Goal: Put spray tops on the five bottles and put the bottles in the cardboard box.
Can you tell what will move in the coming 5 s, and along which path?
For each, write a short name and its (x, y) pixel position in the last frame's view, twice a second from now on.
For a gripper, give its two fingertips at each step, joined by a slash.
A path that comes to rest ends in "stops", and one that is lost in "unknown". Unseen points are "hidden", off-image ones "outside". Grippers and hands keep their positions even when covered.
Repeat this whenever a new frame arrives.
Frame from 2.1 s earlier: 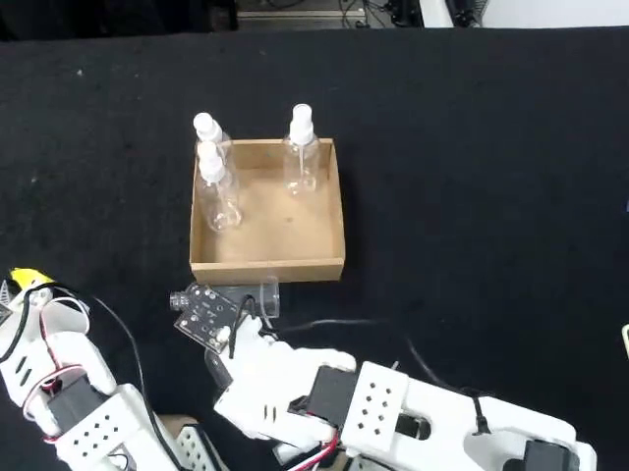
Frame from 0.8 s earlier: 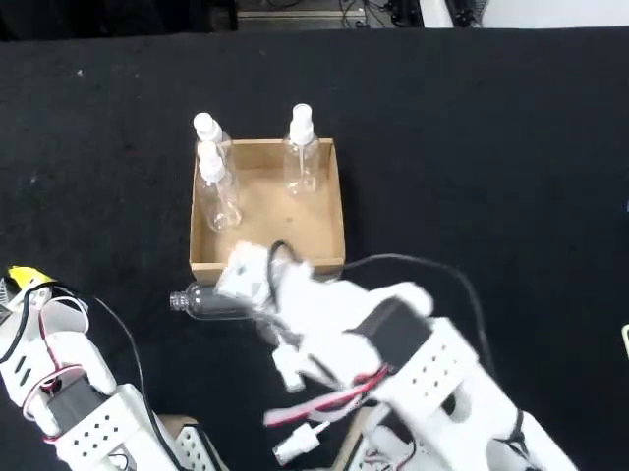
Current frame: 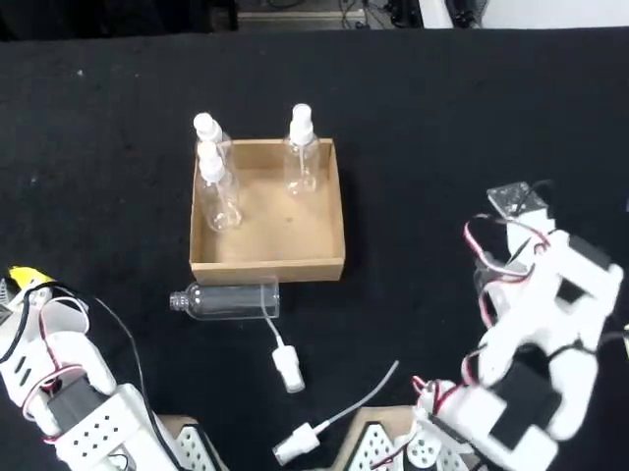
clear plastic bottle: (499, 287) (523, 271) (514, 262) (505, 253) (502, 247) (526, 254) (545, 260) hidden hidden hidden hidden
left gripper: (11, 269)/(3, 279) (19, 265)/(10, 275) (25, 265)/(16, 274) (32, 264)/(23, 274) (54, 267)/(44, 275) (140, 283)/(121, 281) (217, 308)/(191, 297) (258, 368)/(237, 352) (300, 428)/(282, 406) (317, 431)/(302, 408) (319, 396)/(305, 376)
right gripper: (484, 277)/(517, 292) (508, 258)/(542, 276) (499, 252)/(533, 266) (489, 245)/(525, 256) (486, 241)/(523, 251) (511, 246)/(546, 262) (531, 249)/(564, 271) outside outside outside outside

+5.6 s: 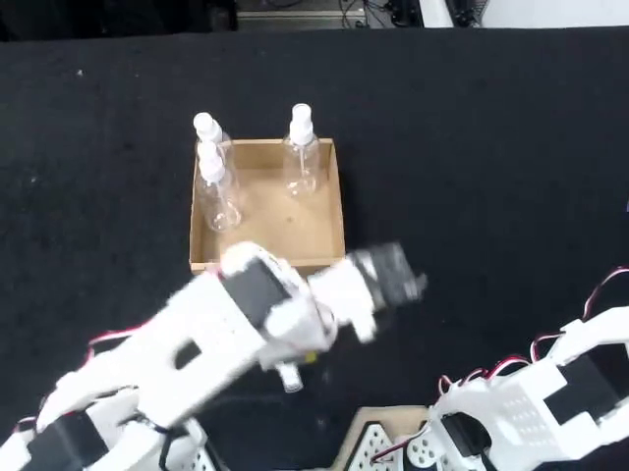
clear plastic bottle: hidden hidden (470, 241) (430, 269) (418, 278) stops
white spray top with tube: hidden hidden hidden (67, 316) (55, 313) (36, 303) (36, 301) (37, 302) (40, 308) (45, 317) (50, 327)
left gripper: (320, 355)/(308, 337) (204, 322)/(188, 314) (88, 288)/(68, 291) (71, 313)/(48, 318) (71, 346)/(46, 349) (28, 344)/(9, 332) (23, 332)/(5, 315) (24, 325)/(7, 304) (27, 315)/(9, 300) (32, 299)/(12, 299) (37, 284)/(15, 298)
right gripper: outside outside (451, 240)/(492, 249) (412, 265)/(451, 271) (399, 270)/(437, 274) stops

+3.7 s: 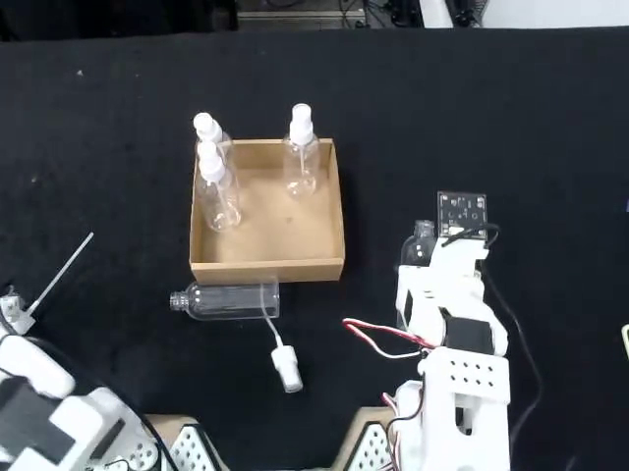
clear plastic bottle: (418, 277) (418, 277) (418, 277) (418, 277) (418, 277) (418, 277) (418, 277) (427, 262) (403, 250) (349, 246) (321, 254)
white spray top with tube: (36, 302) (42, 312) (47, 321) (52, 331) (49, 328) (47, 323) (30, 319) (11, 292) (14, 279) (53, 258) (122, 190)
left gripper: (24, 324)/(7, 300) (29, 308)/(10, 299) (34, 293)/(13, 298) (39, 278)/(16, 297) (32, 282)/(13, 298) (30, 274)/(10, 291) (16, 250)/(0, 269) (0, 234)/(0, 252) (7, 223)/(0, 238) (49, 184)/(28, 196) (129, 130)/(98, 136)
right gripper: (399, 267)/(437, 271) (399, 267)/(437, 271) (399, 267)/(437, 271) (399, 267)/(437, 271) (399, 267)/(437, 271) (399, 267)/(437, 271) (399, 267)/(437, 271) (405, 250)/(448, 254) (376, 244)/(427, 236) (316, 249)/(371, 224) (289, 260)/(339, 229)

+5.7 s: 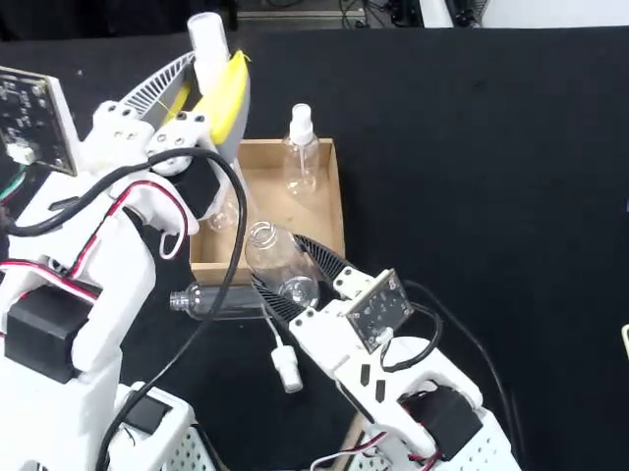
clear plastic bottle: (282, 265) (282, 265) (282, 265) (282, 265) (282, 265) (377, 222) (505, 186) (548, 191) (553, 211) (549, 227) (553, 230)
white spray top with tube: (218, 96) (232, 143) (246, 189) (257, 227) (258, 228) (382, 169) (521, 134) (567, 142) (572, 168) (568, 189) (573, 195)
left gripper: (242, 53)/(196, 53) (254, 97)/(206, 92) (267, 141)/(216, 131) (256, 168)/(202, 158) (147, 124)/(88, 136) (83, 197)/(63, 200) (102, 243)/(88, 244) stops
right gripper: (251, 275)/(294, 235) (251, 275)/(294, 235) (251, 275)/(294, 235) (251, 275)/(294, 235) (251, 275)/(294, 235) (349, 209)/(409, 201) (474, 166)/(540, 179) (520, 168)/(577, 188) (529, 186)/(580, 206) (529, 200)/(576, 218) (530, 203)/(583, 227)

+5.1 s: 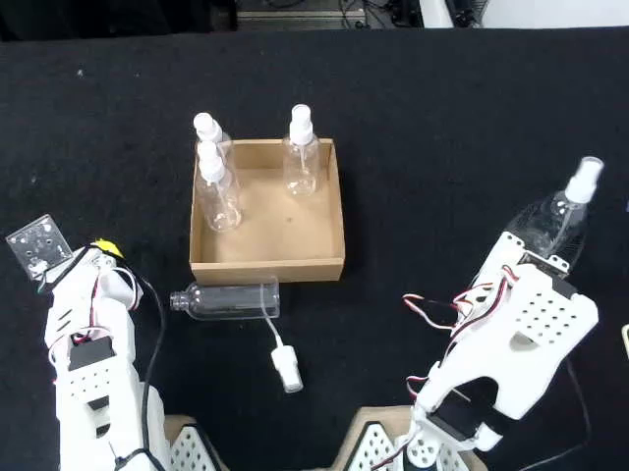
clear plastic bottle: (555, 231) (558, 233) (563, 231) (563, 231) (563, 231) (563, 231) (563, 231) (563, 231) (563, 231) (563, 221) (563, 209)
white spray top with tube: (576, 196) (595, 208) (589, 202) (589, 202) (589, 202) (589, 202) (589, 202) (589, 202) (590, 202) (588, 191) (585, 177)
right gripper: (531, 204)/(586, 230) (538, 203)/(601, 240) (548, 193)/(611, 233) (556, 184)/(622, 219) (562, 188)/(624, 224) (555, 195)/(615, 236) (555, 196)/(615, 236) (554, 195)/(607, 231) (554, 194)/(599, 226) (551, 185)/(595, 213) (547, 174)/(592, 197)

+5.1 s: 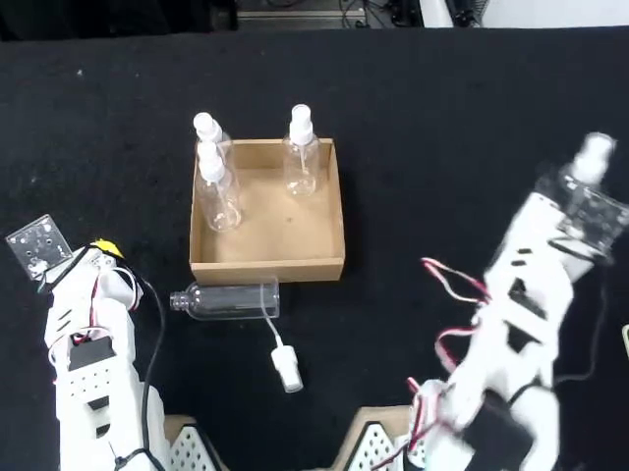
clear plastic bottle: (563, 206) (438, 192) (311, 181) (307, 198) (306, 203) (306, 203) (295, 197) (280, 189) (277, 186) (274, 183) (267, 186)
white spray top with tube: (585, 174) (448, 161) (310, 151) (305, 167) (304, 172) (304, 171) (292, 166) (275, 158) (273, 156) (270, 153) (261, 157)
right gripper: (546, 172)/(592, 194) (415, 163)/(461, 169) (281, 158)/(328, 146) (279, 177)/(321, 163) (279, 184)/(320, 172) (279, 184)/(320, 170) (267, 178)/(308, 163) (249, 170)/(291, 153) (247, 168)/(288, 152) (246, 166)/(286, 151) (238, 171)/(277, 153)

